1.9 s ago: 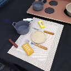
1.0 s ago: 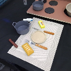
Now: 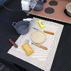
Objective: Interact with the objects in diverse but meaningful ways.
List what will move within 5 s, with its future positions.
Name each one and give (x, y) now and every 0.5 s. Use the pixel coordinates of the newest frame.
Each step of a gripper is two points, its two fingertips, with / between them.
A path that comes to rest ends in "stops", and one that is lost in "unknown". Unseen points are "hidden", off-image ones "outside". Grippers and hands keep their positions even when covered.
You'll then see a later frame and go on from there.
white and blue toy fish: (28, 20) (28, 20) (28, 20) (28, 20) (28, 20) (28, 20) (29, 19) (30, 13) (30, 6) (28, 3) (24, 7)
gripper: (28, 13)/(32, 7) (29, 18)/(30, 13) (29, 20)/(29, 15) (28, 21)/(28, 16) (28, 22)/(28, 17) (28, 22)/(27, 17) (28, 21)/(28, 19) (30, 15)/(30, 14) (30, 5)/(29, 4) (27, 2)/(27, 1) (23, 6)/(23, 4)

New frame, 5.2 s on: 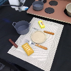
white and blue toy fish: (22, 8) (22, 11) (22, 17) (20, 23) (20, 27) (20, 32) (19, 37) (19, 38) (19, 39) (20, 40) (20, 40)
gripper: (21, 8)/(21, 6) (20, 10)/(22, 8) (19, 17)/(21, 15) (17, 22)/(20, 20) (17, 27)/(20, 25) (18, 31)/(20, 29) (16, 37)/(19, 35) (16, 38)/(18, 35) (15, 39)/(19, 35) (13, 40)/(21, 33) (15, 38)/(25, 32)

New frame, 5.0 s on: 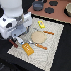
toy bread loaf: (28, 49) (28, 49) (28, 49) (28, 49) (28, 49) (28, 49) (28, 49) (29, 49) (36, 45) (41, 38) (39, 31)
gripper: (15, 38)/(25, 32) (21, 36)/(31, 31) (24, 41)/(34, 36) (23, 48)/(33, 43) (22, 49)/(32, 45) (21, 50)/(31, 46) (21, 50)/(31, 46) (24, 49)/(30, 46) (30, 47)/(37, 44) (38, 37)/(44, 33) (35, 30)/(41, 27)

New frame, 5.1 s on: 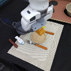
toy bread loaf: (39, 30) (37, 24) (37, 18) (36, 15) (34, 12) (30, 13) (27, 14) (27, 17) (26, 19) stops
gripper: (35, 29)/(40, 26) (34, 23)/(39, 20) (34, 18)/(38, 15) (34, 14)/(38, 11) (31, 12)/(34, 8) (28, 12)/(30, 9) (25, 14)/(27, 11) (25, 17)/(27, 14) (24, 19)/(27, 14) (26, 12)/(29, 8) (30, 8)/(33, 3)

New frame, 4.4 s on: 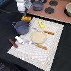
gripper: (25, 14)/(28, 9) (29, 8)/(32, 3) (33, 9)/(37, 4) (33, 11)/(40, 7) (36, 14)/(44, 10) (40, 17)/(48, 13) (41, 20)/(49, 17) (38, 23)/(46, 21) (38, 24)/(46, 22) (38, 24)/(46, 22) (40, 24)/(44, 22)

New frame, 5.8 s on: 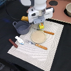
yellow butter box: (41, 25) (41, 22) (41, 21) (41, 21) (40, 25) (37, 35) (36, 43) (33, 52) (31, 56) (31, 56) (31, 56)
gripper: (39, 24)/(43, 23) (37, 24)/(41, 23) (39, 17)/(43, 16) (41, 15)/(46, 14) (38, 23)/(43, 23) (35, 32)/(39, 32) (34, 39)/(38, 39) (32, 47)/(37, 47) (29, 53)/(34, 53) (29, 52)/(35, 52) (26, 49)/(39, 49)

